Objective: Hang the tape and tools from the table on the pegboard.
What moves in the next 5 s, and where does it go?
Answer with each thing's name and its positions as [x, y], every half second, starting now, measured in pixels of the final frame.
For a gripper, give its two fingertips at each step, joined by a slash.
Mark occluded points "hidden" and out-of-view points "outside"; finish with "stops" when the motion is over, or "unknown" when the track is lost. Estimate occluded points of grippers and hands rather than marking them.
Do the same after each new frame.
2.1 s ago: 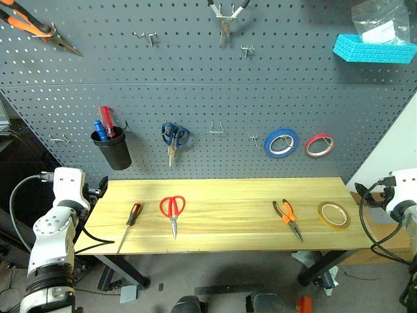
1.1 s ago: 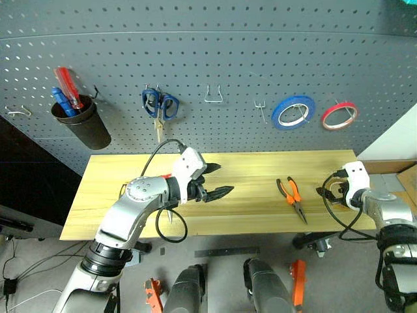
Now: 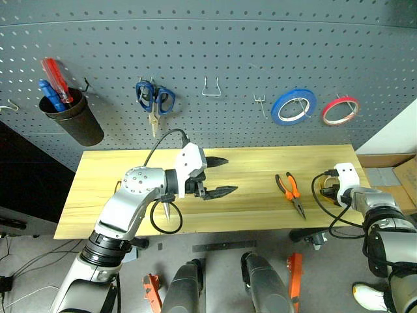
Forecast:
yellow tape roll: [334, 188] [332, 158] [257, 123] [255, 118] [252, 117] [246, 115] [246, 116] [246, 117] hidden [253, 121] [259, 119]
orange and black pliers: [291, 194] [290, 192] [287, 195] [288, 194] [288, 193] [286, 192] [284, 191] [281, 189] [229, 119] [194, 36] [208, 52]
left gripper: [229, 161]/[238, 187] [218, 143]/[231, 167] [196, 135]/[212, 155] [199, 139]/[214, 161] [204, 147]/[216, 170] [204, 150]/[215, 173] [196, 151]/[209, 172] [188, 151]/[202, 171] [149, 136]/[171, 150] [149, 123]/[174, 136] [169, 112]/[193, 125]
right gripper: [321, 191]/[332, 189] [317, 172]/[324, 169] [248, 138]/[254, 136] [257, 153]/[270, 150] [267, 174]/[288, 171] [273, 184]/[295, 182] [273, 185]/[291, 182] [273, 185]/[286, 183] [214, 108]/[235, 102] [177, 26]/[199, 21] [195, 52]/[214, 51]

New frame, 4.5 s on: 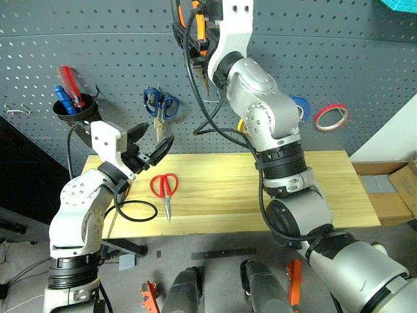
yellow tape roll: [253, 121] [259, 119] [260, 119] [261, 119] [262, 119] [261, 121] [263, 121] stops
orange and black pliers: [194, 36] [208, 52] [213, 67] [218, 80] [224, 89] [225, 89] [227, 90] stops
red scissors: [165, 192] [167, 192] [168, 191] [170, 189] [171, 189] [171, 189] [172, 189] [169, 186] [157, 190] [160, 164] [158, 113]
black and orange screwdriver: [119, 205] [121, 204] hidden hidden hidden [126, 199] [128, 198] [128, 198] [126, 198] [130, 196] hidden
left gripper: [149, 123]/[174, 136] [169, 112]/[193, 125] [168, 114]/[192, 126] [167, 116]/[191, 128] [158, 138]/[182, 145] [146, 194]/[170, 194] [160, 197]/[179, 196] [165, 195]/[173, 195] [154, 199]/[160, 198] [152, 174]/[161, 176] [149, 125]/[158, 128]
right gripper: [177, 26]/[199, 21] [195, 52]/[214, 51] [201, 72]/[221, 69] [208, 91]/[228, 87] [215, 121]/[239, 113] [198, 186]/[214, 163] [196, 191]/[212, 167] [205, 192]/[219, 167] [223, 181]/[238, 156] [224, 173]/[238, 140] [225, 162]/[241, 130]

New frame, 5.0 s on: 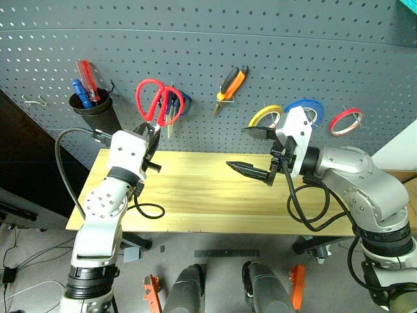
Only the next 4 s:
yellow tape roll: [266, 121] [266, 119] [265, 116] [263, 111] [259, 107] [256, 105] [260, 107] [262, 112] [264, 117]
orange and black pliers: [230, 89] [230, 86] [228, 83] [225, 77] [217, 71] [213, 69] [218, 72] [222, 78] [226, 84]
red scissors: [158, 113] [166, 113] [167, 108] [161, 103] [150, 100] [146, 98] [150, 99] [156, 103] [162, 106]
black and orange screwdriver: hidden hidden [126, 194] [123, 193] [117, 193] [110, 185] [98, 150] [75, 93] [51, 36]
left gripper: [149, 125]/[158, 128] [145, 149]/[159, 151] [130, 175]/[151, 176] [115, 186]/[137, 186] [112, 183]/[128, 183] [106, 173]/[117, 172] [90, 137]/[105, 136] [62, 78]/[81, 77] [34, 19]/[57, 18]
right gripper: [225, 162]/[241, 130] [212, 171]/[229, 144] [194, 185]/[215, 162] [182, 192]/[202, 170] [180, 192]/[199, 171] [179, 181]/[198, 157] [176, 162]/[195, 127] [172, 148]/[190, 112] [167, 134]/[186, 97]

